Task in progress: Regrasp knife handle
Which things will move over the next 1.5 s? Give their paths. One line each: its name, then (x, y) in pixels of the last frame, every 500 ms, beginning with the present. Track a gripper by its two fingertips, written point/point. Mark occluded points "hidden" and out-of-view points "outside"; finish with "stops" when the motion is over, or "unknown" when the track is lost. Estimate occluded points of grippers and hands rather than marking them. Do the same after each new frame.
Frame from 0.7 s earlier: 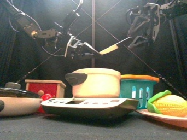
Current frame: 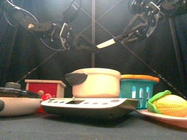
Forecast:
toy knife with cream blade: (110, 42) (110, 39) stops
right gripper: (123, 35)/(122, 43) (121, 30)/(120, 39) (120, 32)/(120, 36) (120, 34)/(120, 37)

